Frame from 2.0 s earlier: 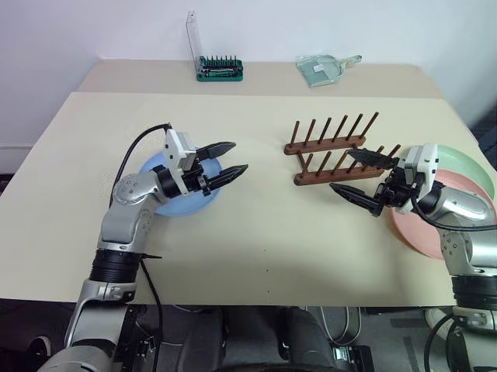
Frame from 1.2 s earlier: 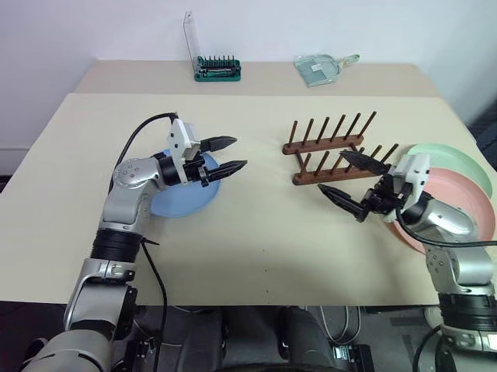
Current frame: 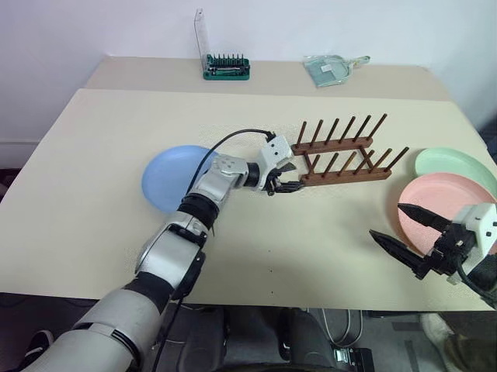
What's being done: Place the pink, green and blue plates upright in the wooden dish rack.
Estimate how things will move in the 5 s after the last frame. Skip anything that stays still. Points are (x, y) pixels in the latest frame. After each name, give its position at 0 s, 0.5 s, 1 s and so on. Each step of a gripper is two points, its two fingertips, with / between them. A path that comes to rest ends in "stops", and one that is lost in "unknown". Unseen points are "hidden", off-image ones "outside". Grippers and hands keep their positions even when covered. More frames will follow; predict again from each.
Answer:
wooden dish rack: (346, 154) (349, 154) (349, 155) (340, 162) (332, 179) (346, 188) (344, 189) (343, 189) (341, 189) (339, 181) (327, 161)
green plate: (460, 182) (460, 182) (460, 182) (460, 182) (460, 182) (460, 182) (460, 182) (460, 182) (460, 182) (460, 182) (451, 177)
left gripper: (297, 167)/(304, 184) (300, 168)/(308, 185) (312, 178)/(317, 192) (297, 180)/(301, 193) (283, 191)/(284, 204) (297, 202)/(299, 214) (292, 195)/(294, 204) (287, 187)/(288, 191) (300, 223)/(301, 226) (309, 208)/(310, 212) (301, 189)/(301, 193)
right gripper: (398, 205)/(370, 231) (394, 202)/(364, 226) (391, 201)/(361, 225) (395, 196)/(366, 222) (401, 188)/(373, 216) (393, 182)/(364, 211) (381, 190)/(364, 208) (367, 201)/(364, 205) (367, 230)/(365, 234) (364, 212)/(363, 216) (345, 190)/(343, 194)

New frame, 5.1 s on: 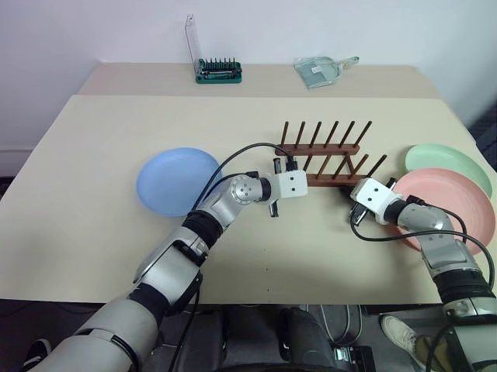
pink plate: (445, 212) (445, 212) (445, 212) (445, 212) (445, 212) (447, 212) (450, 145) (443, 61) (408, 89) (391, 119) (382, 125)
left gripper: (299, 185)/(300, 189) (296, 183)/(297, 188) (294, 184)/(295, 190) (273, 174)/(278, 199) (267, 166)/(272, 201) (268, 165)/(274, 201) (266, 153)/(273, 188) (262, 138)/(272, 173) (259, 141)/(269, 177) stops
right gripper: (342, 186)/(339, 189) (335, 183)/(333, 187) (332, 184)/(328, 189) (397, 201)/(372, 218) (423, 231)/(398, 247) (420, 235)/(409, 243) (442, 155)/(438, 159) (466, 52)/(465, 56) (440, 73)/(438, 76) (428, 96)/(425, 100) (468, 64)/(467, 74)

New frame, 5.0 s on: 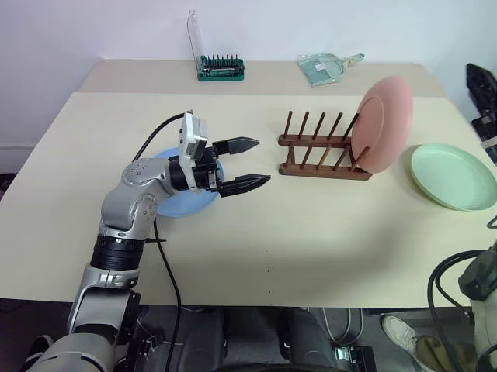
green plate: (454, 177) (455, 176) (458, 174) (471, 135) (466, 12) (375, 65) (362, 86) (362, 88) (358, 91) (353, 105) (345, 123)
left gripper: (259, 142)/(271, 177) (262, 143)/(274, 179) (265, 144)/(276, 181) (267, 144)/(278, 181) (268, 141)/(280, 177) (267, 141)/(279, 177) (264, 138)/(276, 176) (250, 125)/(264, 164) (251, 124)/(266, 163) (252, 125)/(267, 164) (244, 124)/(259, 160)
right gripper: (468, 64)/(467, 74) (458, 105)/(455, 115) (440, 147)/(436, 157) (446, 131)/(442, 137) (474, 9)/(471, 9) (399, 49)/(397, 53) (376, 73)/(374, 76) (373, 80)/(371, 84) (371, 76)/(369, 80) (367, 82)/(366, 85) (362, 89)/(357, 100)

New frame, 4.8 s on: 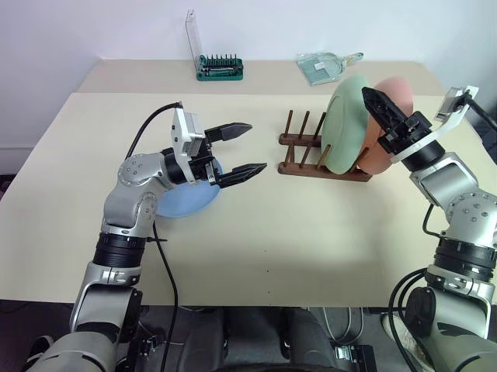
blue plate: (179, 182) (179, 182) (176, 182) (174, 181) (174, 181) (188, 141) (210, 67) (229, 34) (263, 34) (270, 34) (287, 35)
left gripper: (252, 126)/(267, 164) (231, 121)/(248, 153) (171, 122)/(194, 140) (143, 164)/(142, 167) (141, 185)/(135, 184) (153, 148)/(150, 150) (170, 90)/(171, 93) (183, 60)/(186, 64) (207, 52)/(209, 57) (214, 52)/(216, 59) (211, 72)/(216, 86)
right gripper: (363, 88)/(362, 91) (359, 91)/(351, 113) (342, 103)/(332, 137) (327, 110)/(318, 140) (328, 108)/(317, 136) (309, 107)/(300, 140) (273, 108)/(265, 152) (265, 93)/(259, 137) (258, 95)/(256, 115) (255, 97)/(257, 107) (285, 68)/(286, 73)

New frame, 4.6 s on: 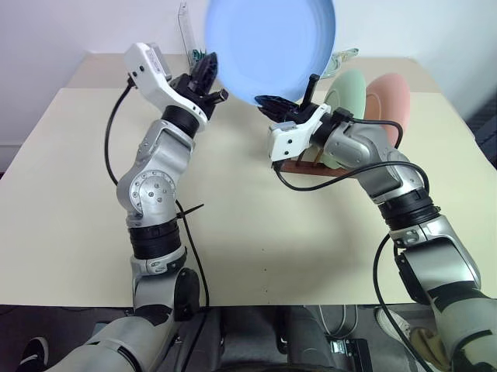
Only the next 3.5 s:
blue plate: (270, 34) (291, 35) (312, 36) (318, 58) (310, 87) (303, 116) stops
left gripper: (215, 53)/(216, 60) (210, 77)/(216, 92) (204, 102)/(216, 125) (204, 121)/(218, 149) (205, 119)/(219, 147) (205, 118)/(221, 146) (209, 117)/(223, 147) (214, 120)/(227, 152)
right gripper: (255, 98)/(258, 106) (292, 60)/(293, 65) (329, 23)/(328, 24) (345, 5)/(343, 8) (335, 31)/(335, 43) (325, 57)/(326, 77) (360, 52)/(355, 72) (405, 52)/(387, 57)

